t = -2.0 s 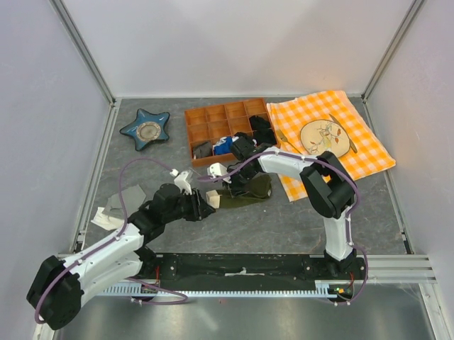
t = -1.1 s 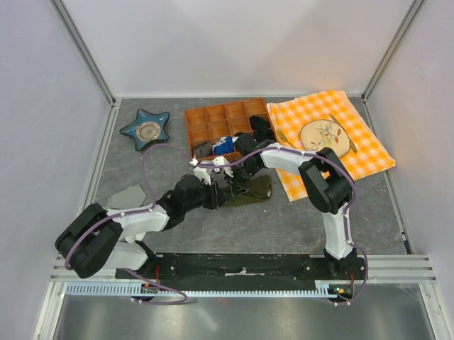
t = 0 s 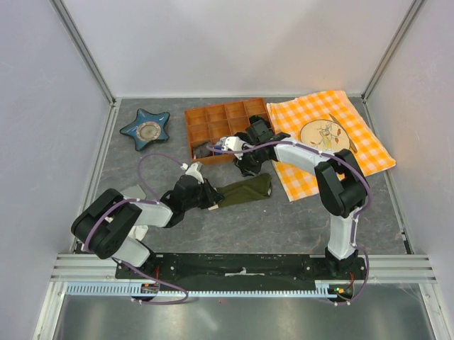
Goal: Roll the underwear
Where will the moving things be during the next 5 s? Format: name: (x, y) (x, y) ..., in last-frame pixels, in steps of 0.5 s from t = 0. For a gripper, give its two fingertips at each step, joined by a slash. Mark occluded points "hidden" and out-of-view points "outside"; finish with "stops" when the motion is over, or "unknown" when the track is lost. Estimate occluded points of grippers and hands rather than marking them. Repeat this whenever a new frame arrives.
olive green underwear with cream waistband: (243, 192) (243, 192) (242, 191) (239, 191) (236, 194) (234, 195) (234, 195) (225, 204) (217, 208) (215, 203) (215, 203)
robot's left gripper: (222, 197)/(222, 197) (222, 197)/(223, 197) (222, 197)/(223, 197) (217, 200)/(222, 198) (214, 190)/(222, 191) (227, 180)/(236, 188) (236, 187)/(239, 190) (223, 198)/(223, 198) (210, 204)/(210, 204) (206, 204)/(208, 192) (187, 204)/(193, 192)
robot's right gripper: (243, 174)/(244, 170) (245, 189)/(245, 189) (246, 185)/(247, 185) (246, 185)/(246, 182) (253, 178)/(253, 172) (258, 191)/(256, 179) (259, 193)/(256, 181) (259, 196)/(256, 184) (245, 220)/(240, 208) (232, 232)/(224, 218) (229, 239)/(221, 223)

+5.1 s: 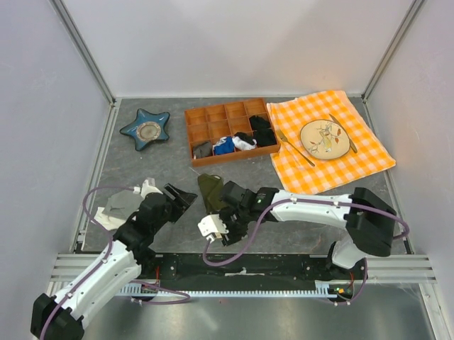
olive green underwear with cream waistband: (215, 203) (215, 203) (214, 202) (213, 201) (216, 203) (240, 208) (252, 211) stops
robot's left gripper: (186, 206)/(195, 195) (189, 207)/(200, 200) (195, 215)/(205, 209) (199, 214)/(208, 209) (193, 212)/(203, 208) (202, 220)/(212, 219) (221, 231)/(228, 239) (230, 229)/(238, 242) (230, 226)/(238, 241) (226, 225)/(235, 240) (229, 230)/(237, 245)
robot's right gripper: (229, 239)/(221, 223) (234, 239)/(227, 223) (231, 243)/(223, 227) (220, 235)/(217, 227) (226, 230)/(225, 228) (261, 236)/(261, 235) (265, 236)/(265, 235) stops

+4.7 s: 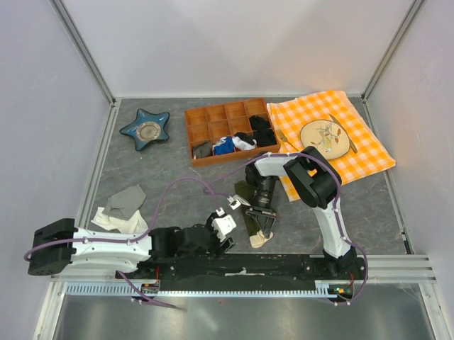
olive green underwear with cream waistband: (253, 211) (253, 211) (253, 211) (253, 211) (253, 211) (253, 211) (249, 209) (248, 210) (246, 209) (244, 208) (243, 207)
robot's left gripper: (226, 228)/(235, 243) (233, 229)/(240, 245) (235, 231)/(241, 246) (251, 232)/(256, 248) (257, 235)/(262, 250) (263, 239)/(263, 239) (260, 237)/(260, 237) (258, 237)/(258, 237) (254, 234)/(254, 234) (252, 231)/(252, 231) (250, 229)/(250, 229)
robot's right gripper: (266, 237)/(265, 236) (265, 237)/(265, 236) (265, 237)/(265, 237) (265, 237)/(265, 237) (265, 237)/(265, 237) (268, 238)/(268, 237) (267, 233)/(265, 228) (270, 217)/(267, 208) (276, 209)/(273, 198) (275, 222)/(269, 207) (261, 232)/(253, 218)

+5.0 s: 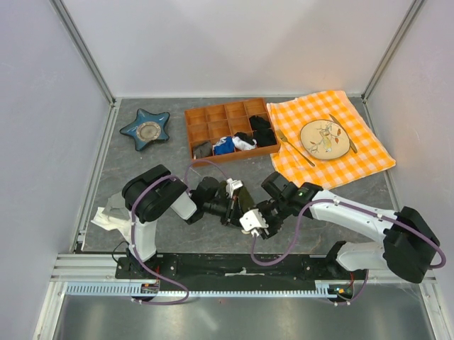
olive green underwear with cream waistband: (243, 207) (241, 206) (240, 204) (241, 207) (248, 215) (250, 215) (251, 215) stops
robot's left gripper: (250, 229)/(250, 229) (249, 228)/(249, 228) (244, 224)/(246, 224) (226, 212)/(232, 214) (209, 204)/(220, 213) (219, 219)/(228, 233) (229, 227)/(237, 245) (240, 224)/(247, 244) (250, 223)/(256, 243) (251, 228)/(254, 236) (254, 233)/(254, 233)
robot's right gripper: (261, 233)/(253, 218) (258, 231)/(251, 218) (250, 224)/(249, 220) (253, 227)/(252, 224) (258, 234)/(257, 232) stops

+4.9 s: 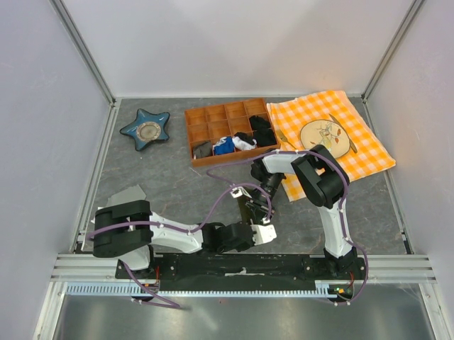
olive green underwear with cream waistband: (253, 215) (254, 213) (256, 212) (259, 212) (260, 210) (261, 207) (261, 206) (268, 209) (272, 210) stops
robot's left gripper: (254, 233)/(254, 233) (253, 233)/(253, 233) (253, 234)/(253, 234) (258, 230)/(258, 230) (258, 228)/(258, 228) (258, 228)/(258, 228) (247, 220)/(254, 221) (239, 226)/(244, 236) (266, 214)/(268, 228) (268, 222)/(268, 222) (266, 226)/(266, 226)
robot's right gripper: (259, 232)/(259, 231) (261, 233)/(259, 229) (269, 213)/(267, 207) (278, 212)/(275, 201) (269, 227)/(264, 214) (271, 227)/(266, 215) (270, 224)/(268, 219) (275, 224)/(274, 220) (279, 226)/(277, 223) (280, 227)/(278, 223) (287, 212)/(285, 204)

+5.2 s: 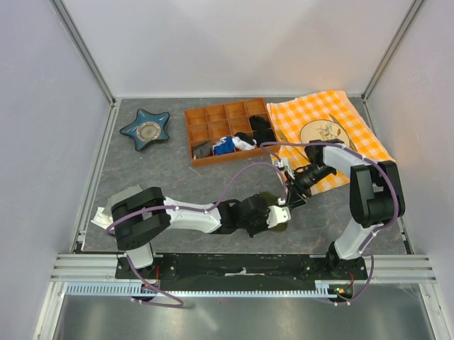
olive green underwear with cream waistband: (275, 212) (278, 214) (283, 215) (282, 213) (280, 212) (279, 213) (277, 214) (277, 219) (278, 224) stops
robot's left gripper: (266, 227)/(266, 227) (270, 230)/(270, 230) (275, 228)/(275, 228) (275, 226)/(275, 226) (271, 221)/(278, 223) (262, 199)/(272, 202) (267, 201)/(267, 201) (246, 196)/(253, 198) (252, 220)/(255, 231) (274, 224)/(274, 235) (274, 222)/(274, 222)
robot's right gripper: (287, 209)/(287, 202) (301, 190)/(304, 182) (300, 214)/(297, 203) (288, 227)/(283, 213) (287, 223)/(285, 218) (286, 222)/(284, 217) (286, 221)/(284, 216) (283, 229)/(281, 225) (284, 232)/(282, 230) (284, 232)/(282, 230) (287, 223)/(284, 216)

